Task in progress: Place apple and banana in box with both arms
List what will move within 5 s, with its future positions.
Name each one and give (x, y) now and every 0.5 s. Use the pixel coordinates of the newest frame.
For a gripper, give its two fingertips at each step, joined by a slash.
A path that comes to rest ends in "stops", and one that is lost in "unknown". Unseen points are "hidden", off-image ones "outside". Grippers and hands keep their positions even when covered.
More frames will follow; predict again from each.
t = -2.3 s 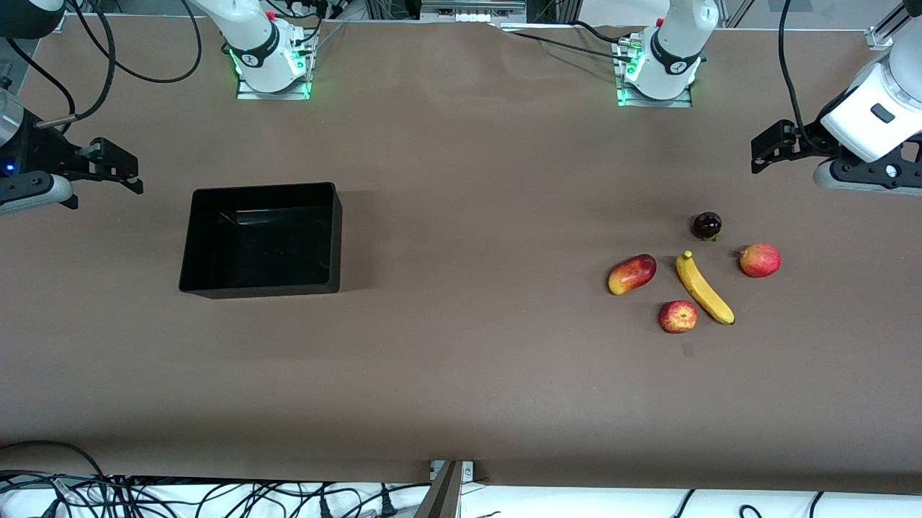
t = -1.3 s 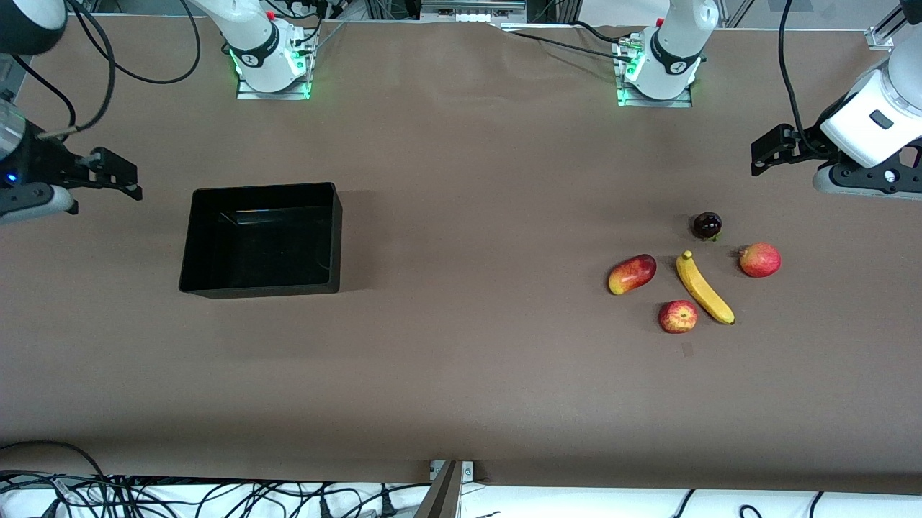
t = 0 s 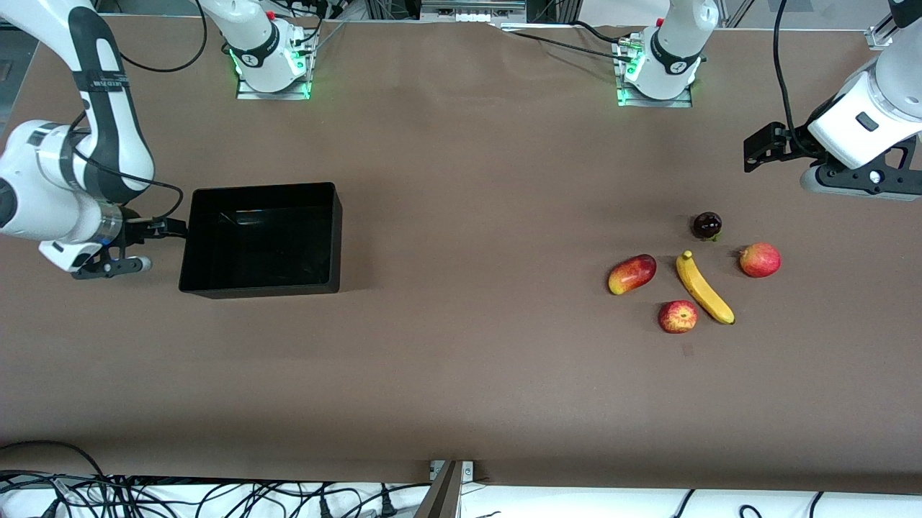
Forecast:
black box: (262, 240) (262, 240) (261, 241) (288, 245) (361, 253) (433, 262) (476, 259) (506, 255) stops
robot's left gripper: (747, 167)/(807, 172) (746, 169)/(805, 174) (745, 169)/(804, 174) (742, 171)/(801, 177) (739, 174)/(797, 179) (738, 183)/(796, 185) (730, 219)/(785, 221) (705, 271)/(755, 269) (683, 307)/(724, 293) (677, 326)/(697, 290) (689, 336)/(704, 299)
robot's right gripper: (143, 238)/(183, 232) (169, 229)/(203, 225) (189, 226)/(195, 225) (192, 232)/(194, 232) (250, 246)/(252, 246) (360, 242)/(362, 242) (416, 233)/(418, 233) (434, 230)/(437, 230) (401, 253)/(432, 254) (294, 275)/(338, 275) (172, 237)/(217, 240)

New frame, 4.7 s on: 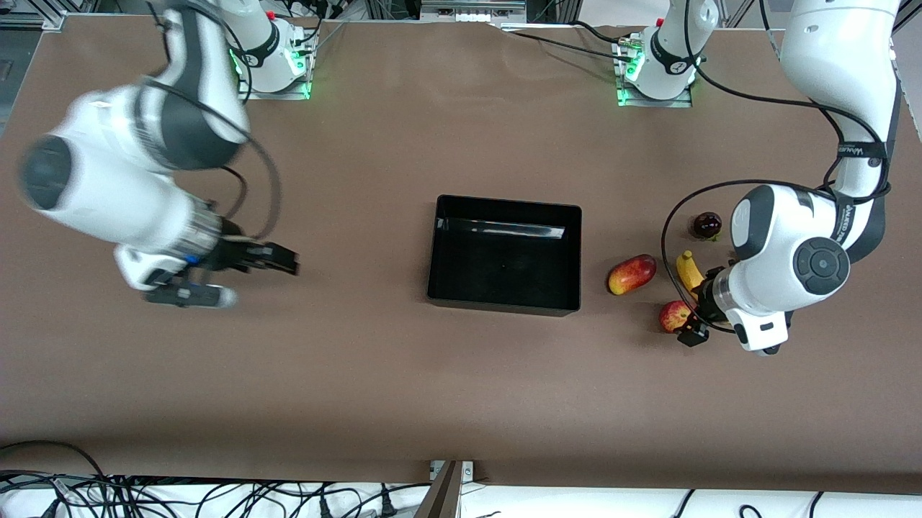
red-yellow apple: (678, 317) (678, 317) (678, 317) (678, 317) (678, 315) (681, 322) (650, 323) (582, 275) hidden hidden hidden
robot's left gripper: (678, 331)/(694, 294) (690, 338)/(703, 301) (684, 339)/(693, 301) (680, 335)/(689, 298) (672, 330)/(682, 298) (675, 337)/(681, 311) (641, 338)/(655, 314) (568, 280)/(590, 260) (534, 259)/(558, 242) (520, 260)/(542, 246) (519, 260)/(544, 244)
robot's right gripper: (251, 267)/(295, 269) (117, 202)/(165, 205) (84, 150)/(137, 154) (93, 156)/(149, 160) (102, 157)/(159, 159) (114, 166)/(170, 168) (124, 167)/(181, 166) stops

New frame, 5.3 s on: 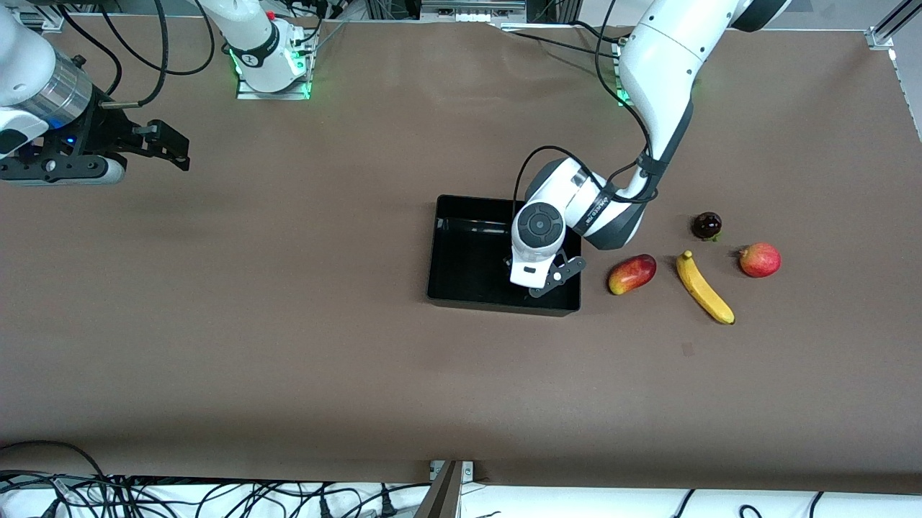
yellow banana: (703, 289) (703, 289) (703, 289) (703, 289) (703, 289) (703, 289) (703, 289) (703, 289) (699, 287) (688, 273) (621, 247)
robot's left gripper: (515, 263)/(546, 242) (522, 262)/(557, 239) (582, 290)/(618, 266) (652, 322)/(687, 297) (682, 328)/(715, 305) (679, 315)/(711, 295) (692, 306)/(724, 287) (686, 297)/(712, 282) (691, 295)/(705, 287) (682, 285)/(699, 278) (604, 259)/(624, 252)

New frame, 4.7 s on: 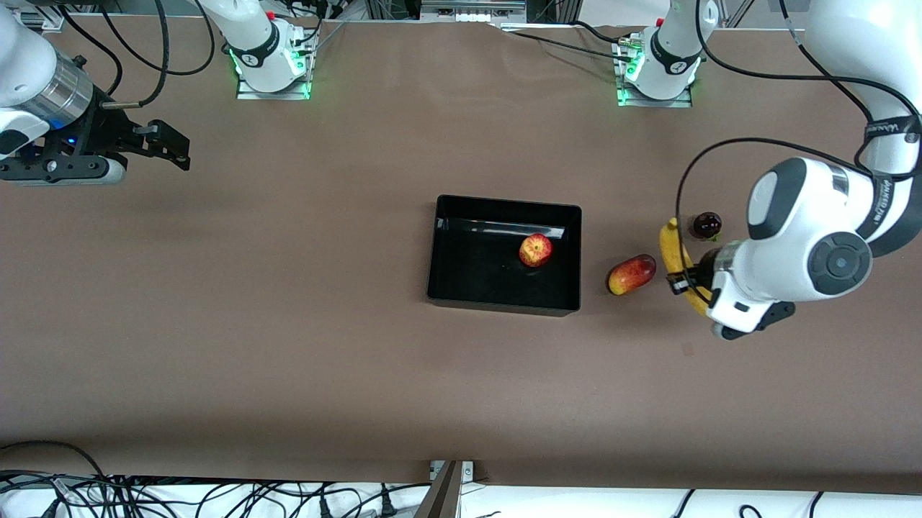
yellow banana: (684, 269) (592, 238) (507, 229) (467, 232) (469, 250) (467, 256) stops
robot's left gripper: (671, 278)/(690, 271) (576, 247)/(596, 241) (497, 236)/(516, 234) (454, 236)/(472, 236) (459, 257)/(476, 257) (457, 259)/(476, 259) (443, 262)/(482, 262) (470, 264)/(516, 262) (569, 269)/(620, 260) (661, 236)/(718, 227) (722, 174)/(787, 171)

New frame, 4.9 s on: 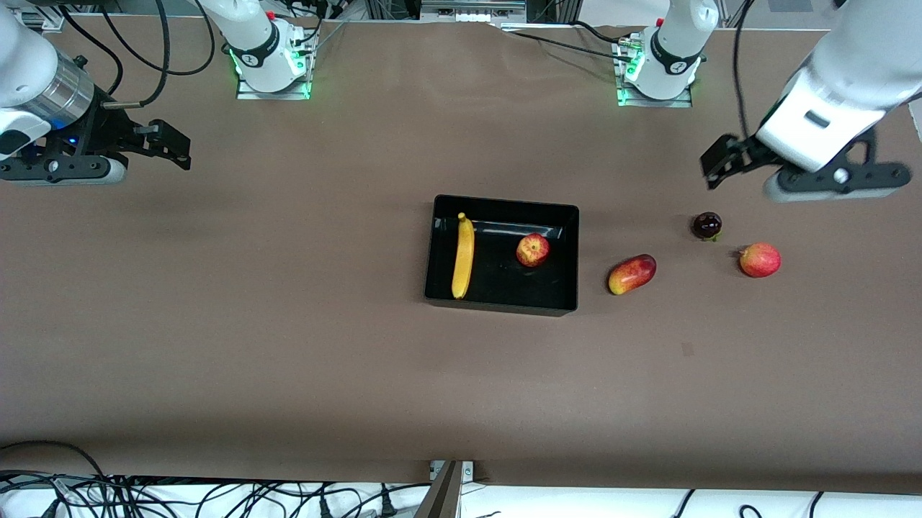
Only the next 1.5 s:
robot's left gripper: (712, 183)/(776, 180) (760, 132)/(824, 135) (764, 137)/(828, 139) (765, 151)/(828, 153)

